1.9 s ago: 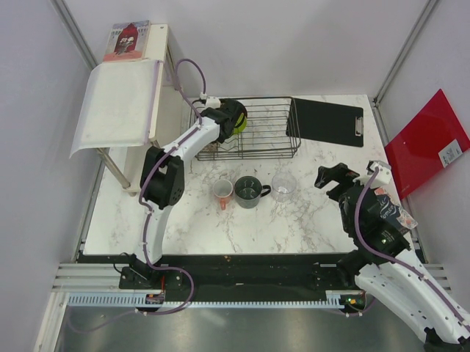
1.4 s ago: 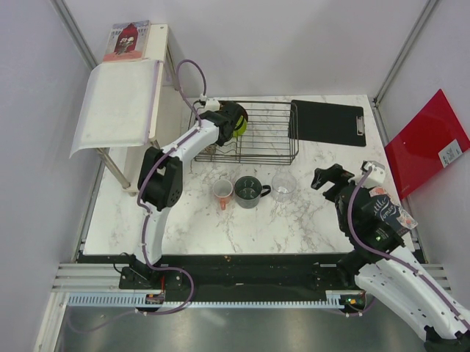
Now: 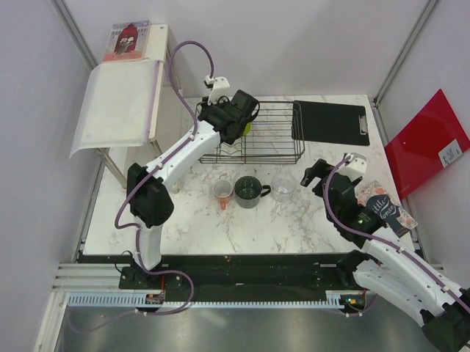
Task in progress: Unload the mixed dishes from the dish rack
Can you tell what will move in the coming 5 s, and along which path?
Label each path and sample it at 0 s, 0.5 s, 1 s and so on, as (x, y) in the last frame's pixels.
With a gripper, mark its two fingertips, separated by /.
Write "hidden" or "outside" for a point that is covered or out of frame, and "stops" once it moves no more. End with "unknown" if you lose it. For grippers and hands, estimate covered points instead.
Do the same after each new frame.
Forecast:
brown patterned bowl: hidden hidden (294, 158) (297, 171) (294, 173) (280, 171) (267, 172) (269, 169) (276, 165) (277, 175) (264, 195)
robot's left gripper: (200, 118)/(201, 118) (256, 126)/(257, 126) (278, 155)/(279, 155) (283, 169)/(284, 170) (262, 154)/(289, 161) (239, 146)/(269, 152) (225, 145)/(254, 151) (230, 148)/(257, 155) (239, 140)/(263, 147) (230, 130)/(256, 134) (198, 122)/(225, 117)
robot's right gripper: (307, 169)/(331, 179) (309, 156)/(331, 165) (304, 158)/(327, 166) (305, 165)/(313, 168) (307, 171)/(308, 171) (287, 164)/(287, 164) (272, 163)/(272, 163) (278, 165)/(278, 165) (288, 156)/(289, 156) (308, 157)/(309, 157) (268, 186)/(268, 186)

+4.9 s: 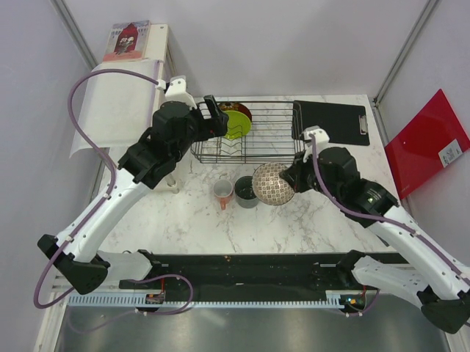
brown patterned bowl: (273, 184) (243, 211) (213, 229) (197, 235) (191, 228) (188, 219) (189, 215) stops
robot's left gripper: (200, 120)/(227, 116) (198, 125)/(225, 120) (190, 129)/(217, 123) (185, 132)/(212, 125) (184, 136)/(211, 129) (185, 136)/(212, 129) (187, 136)/(213, 129) (189, 131)/(215, 125) (206, 122)/(232, 117) (220, 111)/(240, 124) (212, 108)/(229, 119)
robot's right gripper: (283, 173)/(283, 173) (243, 210)/(243, 210) (219, 221)/(219, 221) (200, 221)/(200, 221) (191, 217)/(191, 216) (196, 204)/(197, 203) (189, 203)/(195, 198) (197, 192)/(204, 185) (243, 172)/(254, 167) (270, 170)/(281, 166) (275, 170)/(286, 167)

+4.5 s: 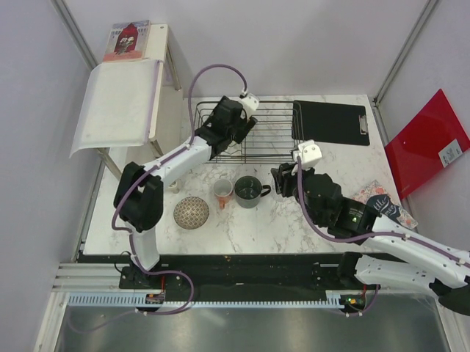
lime green plate: hidden (231, 125) (231, 125) (232, 125) (233, 124) (233, 123) (232, 114) (239, 91) (263, 85) (293, 132) (294, 145)
robot's left gripper: (220, 114)/(239, 127) (211, 108)/(228, 119) (203, 112)/(220, 119) (212, 117)/(226, 124) (218, 114)/(221, 116) (217, 117)/(219, 118) (210, 111)/(211, 111) (216, 100)/(217, 100) (244, 77)/(244, 77) (269, 134)/(269, 134) (269, 145)/(269, 145)
robot's right gripper: (271, 169)/(282, 166) (275, 170)/(286, 167) (274, 170)/(285, 168) (274, 173)/(285, 171) (274, 176)/(284, 174) (274, 178)/(284, 176) (274, 181)/(284, 179) (279, 178)/(290, 176) (311, 153)/(318, 154) (327, 137)/(351, 144) (312, 140)/(334, 146)

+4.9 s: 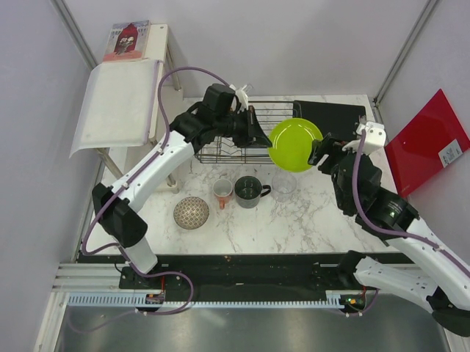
lime green plate: (295, 144) (290, 146) (288, 141) (293, 134) (322, 113) (341, 116) (337, 122) (334, 126) stops
robot's left gripper: (271, 145)/(271, 145) (266, 145)/(266, 145) (264, 142)/(264, 142) (248, 130)/(268, 123) (223, 120)/(244, 112) (223, 130)/(244, 123) (239, 154)/(258, 151) (239, 163)/(258, 161) (231, 159)/(253, 157) (219, 100)/(245, 98) (227, 92)/(247, 106)
robot's right gripper: (314, 140)/(337, 145) (309, 139)/(321, 143) (311, 136)/(311, 136) (304, 135)/(304, 135) (343, 119)/(343, 119) (359, 126)/(359, 126) (354, 130)/(354, 130) (347, 129)/(352, 138) (343, 111)/(350, 131) (293, 115)/(307, 128) (305, 150)/(319, 157)

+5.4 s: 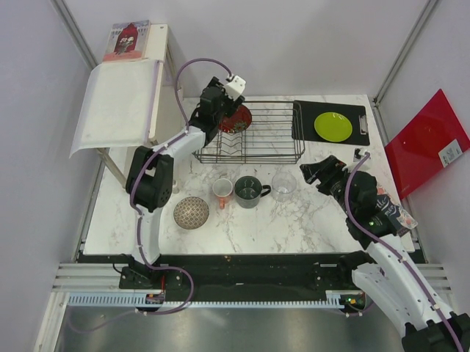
red floral plate: (231, 117) (233, 118) (238, 113) (238, 113) (245, 90) (262, 93) (269, 131) (275, 144) (277, 145) (275, 149) (272, 157)
black wire dish rack: (248, 132) (248, 132) (259, 123) stops
robot's left gripper: (215, 88)/(232, 100) (222, 100)/(232, 107) (225, 106)/(225, 106) (225, 110)/(225, 110) (227, 88)/(227, 88) (255, 77)/(255, 77) (248, 128)/(248, 128) (256, 137)/(256, 137) (255, 137)/(255, 137) (254, 134)/(254, 134) (246, 126)/(261, 121)
robot's right gripper: (302, 166)/(317, 174) (301, 167)/(316, 175) (300, 170)/(316, 179) (300, 172)/(315, 181) (299, 171)/(314, 181) (305, 145)/(320, 156) (302, 128)/(317, 139) (282, 138)/(290, 143) (289, 137)/(292, 139) (288, 144)/(290, 146) (287, 152)/(287, 152)

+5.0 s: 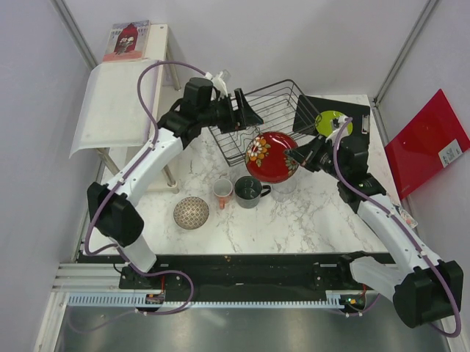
red floral plate: (272, 157) (294, 133) (337, 115) (341, 116) (337, 122) (334, 124) (338, 131) (337, 131) (337, 131) (337, 131) hidden
robot's left gripper: (246, 126)/(261, 121) (222, 113)/(242, 105) (219, 147)/(238, 140) (220, 149)/(237, 141) (222, 154)/(239, 147) (224, 157)/(240, 149) (225, 160)/(243, 152) stops
robot's right gripper: (287, 152)/(287, 152) (311, 134)/(311, 134) (353, 121)/(353, 121) (355, 124)/(355, 124) (346, 131)/(346, 131) (344, 118)/(348, 133) (343, 126)/(347, 144) (341, 126)/(347, 144) (341, 128)/(349, 146) (341, 138)/(350, 155) (318, 110)/(327, 127)

